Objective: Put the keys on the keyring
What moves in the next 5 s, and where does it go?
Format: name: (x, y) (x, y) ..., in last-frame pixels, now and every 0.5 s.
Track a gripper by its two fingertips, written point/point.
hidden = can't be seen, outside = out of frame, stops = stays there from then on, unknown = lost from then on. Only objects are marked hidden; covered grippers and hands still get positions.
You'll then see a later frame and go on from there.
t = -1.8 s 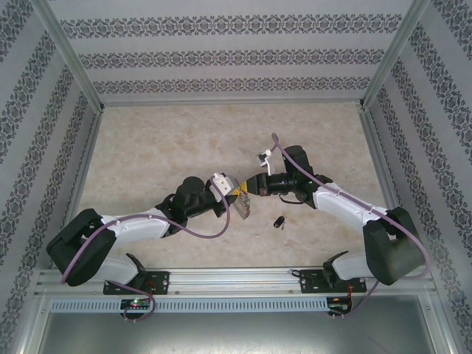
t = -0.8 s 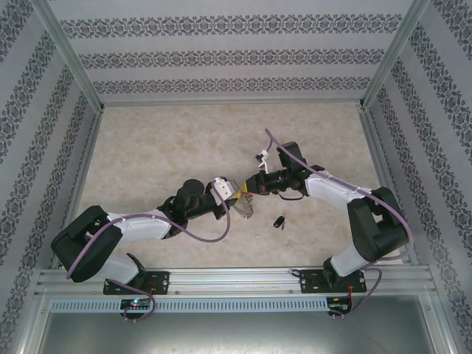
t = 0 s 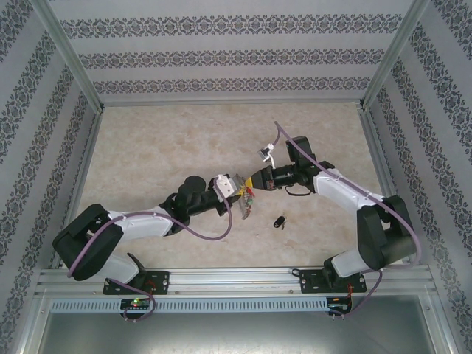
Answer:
metal keyring plate with tagged keys: (243, 197) (247, 198) (241, 206) (237, 209) (234, 211) (233, 211) (231, 212) (230, 209) (230, 189) (230, 173) (231, 168)
robot's left gripper: (243, 189)/(243, 190) (240, 186)/(245, 197) (228, 184)/(236, 194) (205, 183)/(218, 188) (205, 201)/(220, 202) (212, 204)/(224, 204) (213, 204)/(224, 204) (213, 203)/(224, 203) (199, 168)/(212, 167) (213, 162)/(221, 162) (217, 161)/(218, 161)
robot's right gripper: (246, 185)/(246, 185) (252, 186)/(252, 186) (256, 203)/(256, 203) (257, 208)/(264, 209) (250, 200)/(257, 201) (242, 201)/(247, 202) (240, 199)/(244, 201) (239, 199)/(240, 199) (246, 168)/(247, 169) (248, 158)/(248, 158) (249, 156)/(250, 156)

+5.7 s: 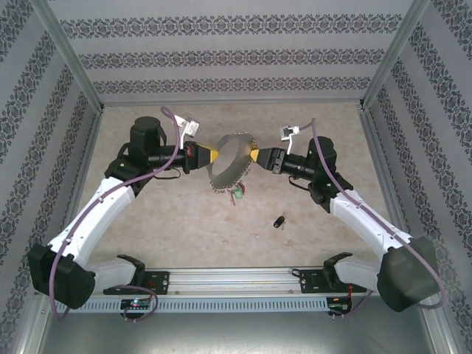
metal keyring plate with tagged keys: (232, 161) (219, 160) (220, 164) (221, 165) (222, 165) stops
robot's right gripper: (252, 153)/(255, 153) (275, 156)/(280, 154) (246, 188)/(246, 186) (232, 189)/(232, 188) (230, 186)/(230, 185) (228, 184)/(229, 181) (228, 182)/(230, 178) (233, 184)/(234, 182) (227, 184)/(228, 181) (226, 182)/(228, 179) (225, 181)/(227, 176)

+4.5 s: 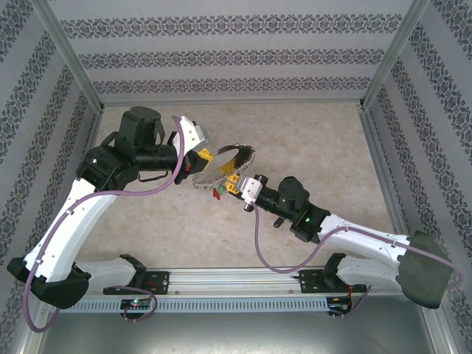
metal keyring plate with tagged keys: (224, 166) (225, 164) (225, 163) (225, 161) (224, 160) (224, 160) (223, 161) (223, 163) (225, 173) (228, 186) (226, 194)
robot's left gripper: (212, 159)/(213, 159) (213, 158)/(213, 158) (213, 156)/(213, 156) (213, 154)/(213, 155) (213, 154)/(213, 155) (213, 154)/(213, 154) (211, 153)/(212, 153) (212, 150)/(212, 150) (206, 165)/(216, 164) (195, 177)/(210, 176) (188, 172)/(205, 176)
robot's right gripper: (226, 182)/(228, 179) (225, 181)/(227, 176) (225, 178)/(227, 173) (224, 176)/(227, 172) (226, 173)/(229, 170) (226, 172)/(229, 169) (227, 170)/(227, 169) (233, 172)/(233, 171) (238, 183)/(238, 183) (237, 182)/(237, 182) (232, 181)/(232, 180)

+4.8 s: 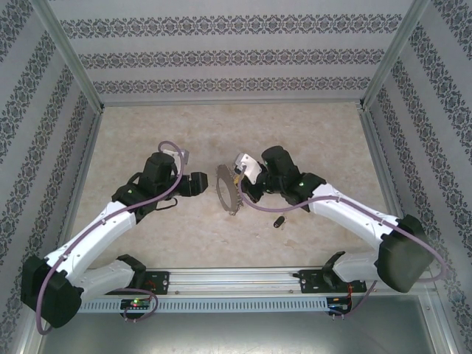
metal keyring plate with tagged keys: (229, 190) (221, 201) (216, 210) (218, 203) (228, 194) (226, 198) (224, 202) (228, 196) (225, 193) (217, 196) (216, 196)
robot's left gripper: (188, 178)/(206, 179) (190, 170)/(204, 177) (192, 172)/(204, 178) (190, 170)/(202, 176) (197, 171)/(207, 181) (213, 181)/(218, 193) (224, 191)/(225, 202) (213, 190)/(219, 203) (211, 198)/(219, 209) (199, 191)/(208, 201) (198, 191)/(208, 201)
robot's right gripper: (236, 182)/(236, 182) (231, 192)/(231, 192) (230, 214)/(231, 214) (227, 201)/(227, 201) (237, 187)/(237, 187) (234, 187)/(234, 187) (232, 193)/(232, 193) (240, 182)/(240, 182) (226, 202)/(226, 202) (223, 206)/(224, 206) (221, 206)/(222, 206)

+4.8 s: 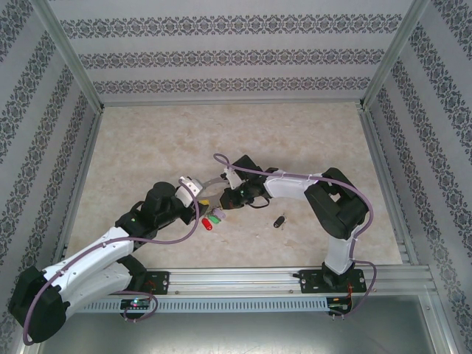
metal keyring plate with tagged keys: (212, 197) (220, 195) (228, 193) (233, 188) (230, 202) (230, 197) (235, 198) (235, 205) (234, 204) stops
robot's left gripper: (198, 191)/(208, 201) (198, 191)/(208, 202) (194, 187)/(204, 197) (197, 175)/(208, 188) (217, 186)/(221, 201) (219, 189)/(223, 203) (227, 190)/(229, 203) (231, 193)/(231, 201) stops
robot's right gripper: (222, 207)/(223, 207) (221, 204)/(222, 204) (227, 191)/(227, 190) (240, 183)/(240, 182) (236, 194)/(237, 194) (235, 195)/(235, 195) stops

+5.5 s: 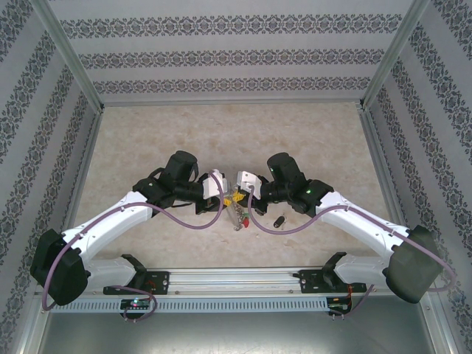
robot's left gripper: (230, 196)/(231, 203) (231, 198)/(231, 200) (233, 197)/(233, 198) (236, 191)/(236, 191) stops
robot's right gripper: (234, 199)/(234, 198) (233, 199)/(233, 198) (237, 198)/(237, 194) (241, 194)/(242, 189) (238, 193)/(239, 189) (239, 191)/(239, 191) (238, 194)/(238, 193) (237, 194)/(237, 193) (237, 194)/(237, 191) (262, 167)/(267, 162) (286, 196)/(292, 198)

